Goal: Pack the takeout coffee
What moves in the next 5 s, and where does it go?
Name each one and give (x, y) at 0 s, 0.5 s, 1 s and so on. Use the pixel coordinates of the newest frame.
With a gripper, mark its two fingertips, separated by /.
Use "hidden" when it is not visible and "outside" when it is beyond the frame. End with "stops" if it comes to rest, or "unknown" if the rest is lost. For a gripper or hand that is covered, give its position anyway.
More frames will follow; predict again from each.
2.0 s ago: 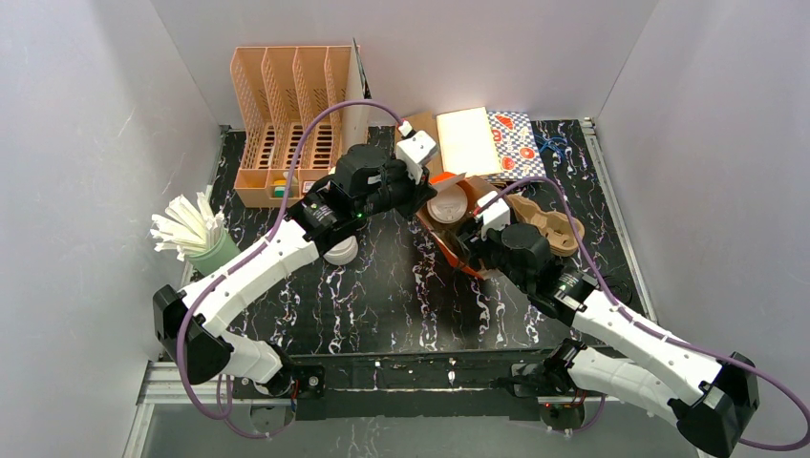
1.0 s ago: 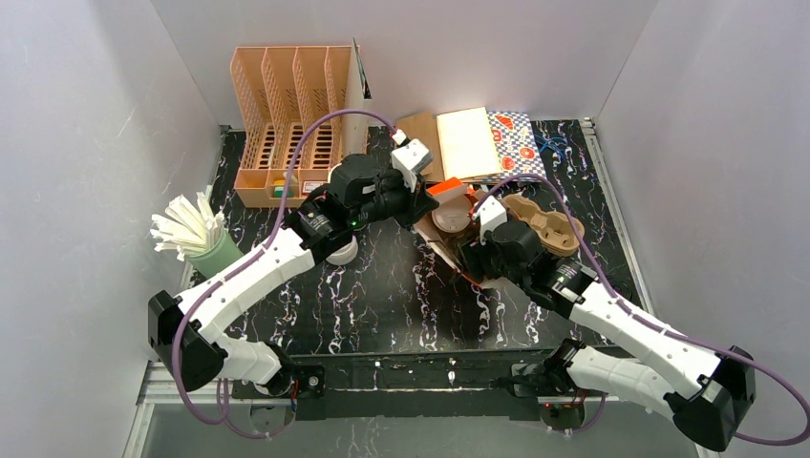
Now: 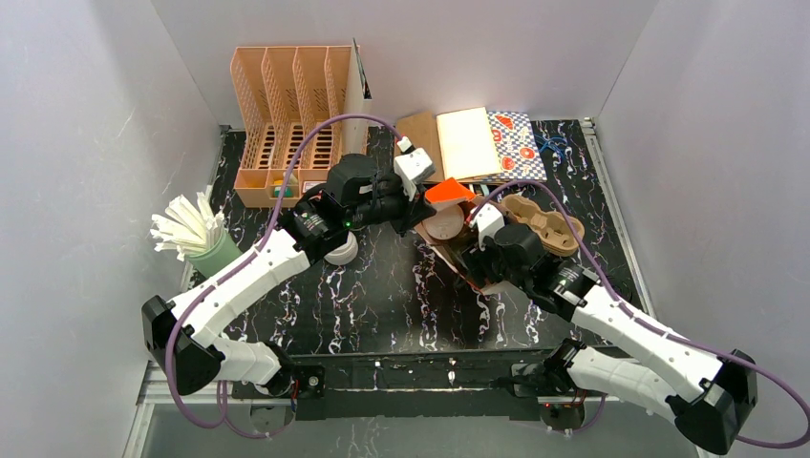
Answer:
coffee cup with white lid: (444, 224) (444, 220) (444, 217) (449, 214) (447, 215) (445, 216) (437, 218) (436, 228) (435, 234) stops
robot's left gripper: (435, 208)/(436, 209) (437, 202)/(438, 203) (438, 200)/(439, 201) (440, 198)/(441, 199) (439, 199)/(440, 200) (436, 200)/(437, 201) (423, 192)/(424, 193) (421, 199)/(422, 200) stops

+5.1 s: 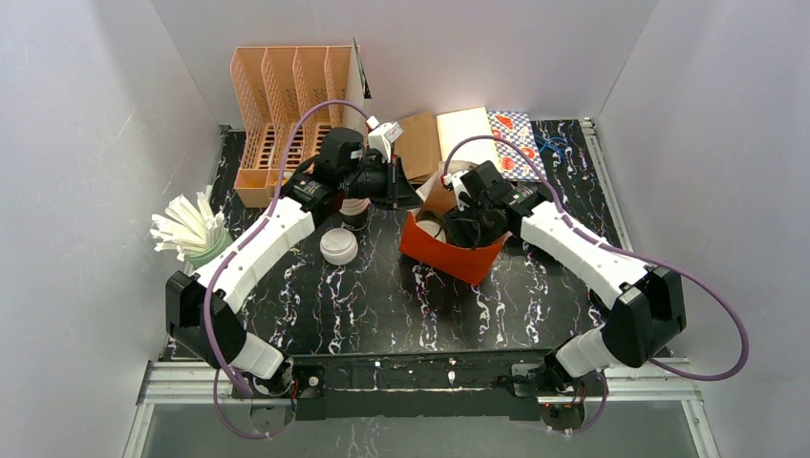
coffee cup with white lid: (430, 235) (427, 238) (426, 238) (425, 238) (427, 238) (433, 239) (439, 240) (442, 236) (446, 230) (442, 233) (435, 237)
coffee cup with black lid: hidden hidden hidden hidden hidden hidden (489, 253) (488, 248) (487, 243) (481, 241) (480, 236)
robot's left gripper: (422, 202)/(423, 203) (416, 205)/(418, 206) (397, 196)/(411, 201) (391, 189)/(410, 196) (393, 190)/(411, 197) (400, 189)/(415, 195) (420, 197)/(425, 200) (425, 203)/(426, 204) (424, 201)/(425, 202) (418, 202)/(419, 202) (412, 201)/(413, 202)
robot's right gripper: (460, 252)/(484, 237) (454, 247)/(477, 232) (452, 246)/(475, 232) (448, 245)/(471, 230) (451, 252)/(478, 232) (453, 248)/(479, 226) (453, 242)/(482, 222) (438, 225)/(467, 206) (425, 222)/(451, 205) (410, 226)/(430, 217) (426, 193)/(435, 196)

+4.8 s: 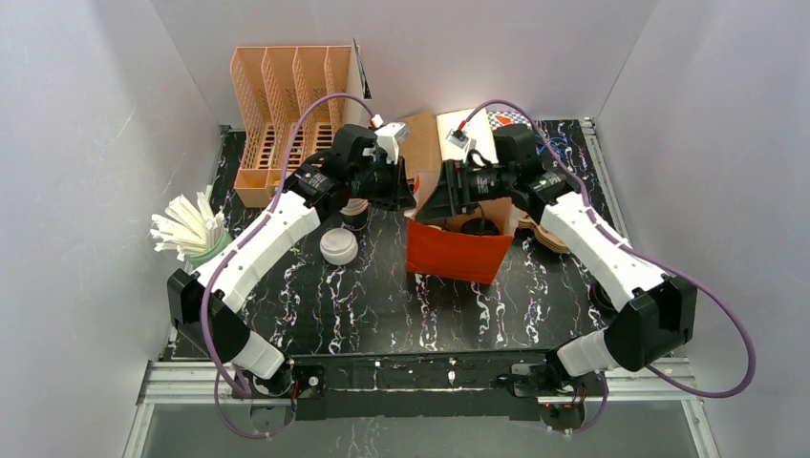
robot's left gripper: (414, 203)/(415, 203) (410, 199)/(411, 200) (409, 194)/(410, 195) (407, 192)/(408, 193) (408, 187)/(409, 187) (409, 178)/(410, 179) (388, 161)/(407, 170) (236, 158)/(273, 152) (192, 195)/(214, 184) (193, 198)/(207, 190) (198, 204)/(199, 204)
robot's right gripper: (415, 216)/(428, 213) (432, 182)/(438, 200) (435, 167)/(438, 200) (442, 149)/(441, 188) (433, 145)/(433, 187) (444, 111)/(446, 145) (479, 115)/(498, 133) (501, 123)/(528, 134) (494, 125)/(520, 132) (491, 123)/(517, 127) (489, 122)/(515, 126)

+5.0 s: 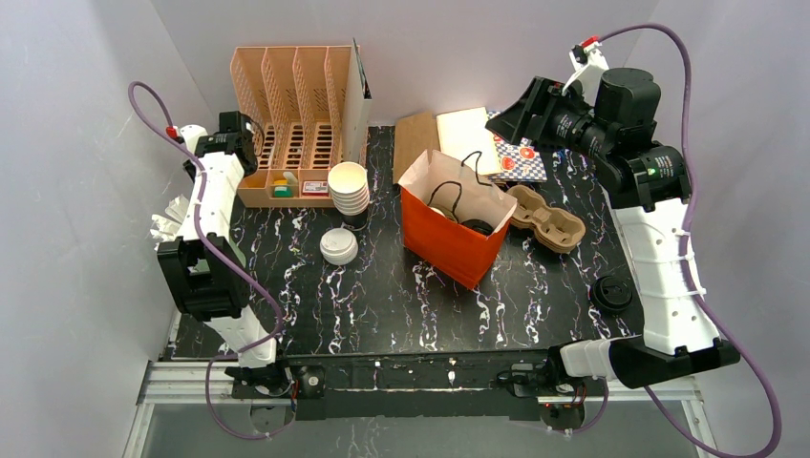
white wrapped straw: (194, 229) hidden hidden hidden hidden hidden hidden (177, 114) (304, 89) (393, 119) (432, 162)
robot's left gripper: (198, 204)/(199, 204) (172, 192)/(173, 191) (140, 126)/(142, 124) (168, 208)/(199, 184) (172, 224)/(198, 206) (175, 215)/(187, 207) (170, 206)/(171, 205) (135, 162)/(136, 160) (212, 33)/(212, 32) (363, 92)/(363, 91) (402, 125)/(403, 124)
robot's right gripper: (489, 122)/(515, 126) (484, 123)/(509, 127) (481, 119)/(505, 124) (480, 118)/(505, 122) (478, 111)/(503, 116) (478, 99)/(504, 104) (478, 98)/(504, 103) (476, 99)/(501, 102) (476, 98)/(502, 101) (486, 96)/(513, 100) (485, 96)/(513, 100)

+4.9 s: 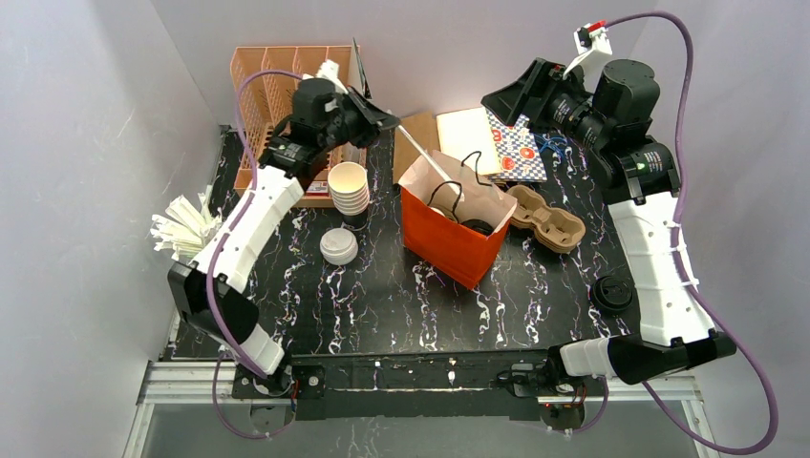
white wrapped straw: (208, 221) (208, 221) (208, 221) hidden hidden hidden hidden hidden hidden (251, 161) (368, 111)
robot's left gripper: (397, 122)/(398, 121) (379, 151)/(416, 145) (218, 155)/(238, 146) (190, 198)/(198, 194) (186, 197)/(192, 194) (191, 196)/(197, 193) (195, 196)/(202, 192) (190, 189)/(191, 188) (133, 158)/(134, 156) (200, 71)/(201, 69) (375, 66)/(376, 65)
robot's right gripper: (485, 97)/(513, 100) (484, 97)/(512, 100) (478, 99)/(505, 105) (470, 105)/(496, 111) (470, 103)/(495, 110) (464, 104)/(489, 111) (462, 102)/(487, 109) (461, 103)/(484, 110) (459, 105)/(482, 111) (467, 107)/(491, 113) (479, 106)/(505, 111)

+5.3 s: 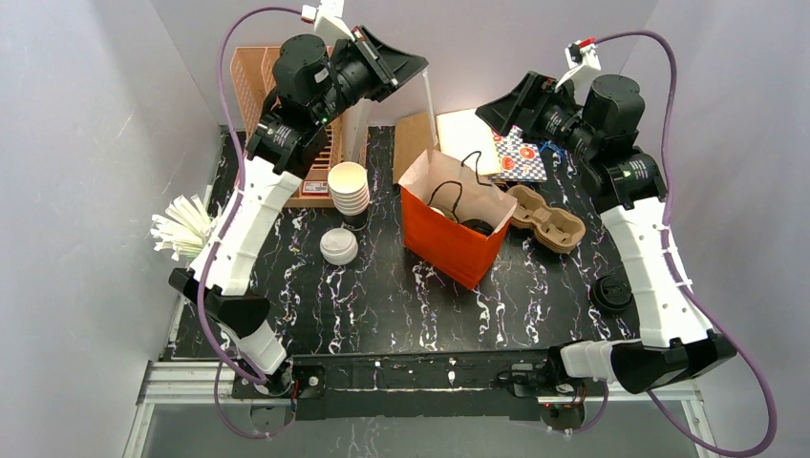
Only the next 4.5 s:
white wrapped straw: (430, 108) (445, 133) (444, 158) hidden hidden hidden hidden hidden hidden hidden
robot's left gripper: (421, 59)/(422, 59) (439, 86)/(440, 85) (441, 113)/(442, 113) (409, 157)/(447, 152) (305, 171)/(350, 162) (261, 225)/(299, 207) (263, 239)/(299, 226) (257, 244)/(293, 238) (267, 240)/(302, 236) (275, 234)/(310, 233)
robot's right gripper: (479, 108)/(506, 112) (485, 106)/(514, 110) (493, 107)/(523, 112) (500, 122)/(531, 126) (528, 148)/(567, 157) (534, 206)/(569, 220) (521, 242)/(554, 247) (522, 236)/(554, 237) (528, 226)/(560, 231) (529, 226)/(561, 231)

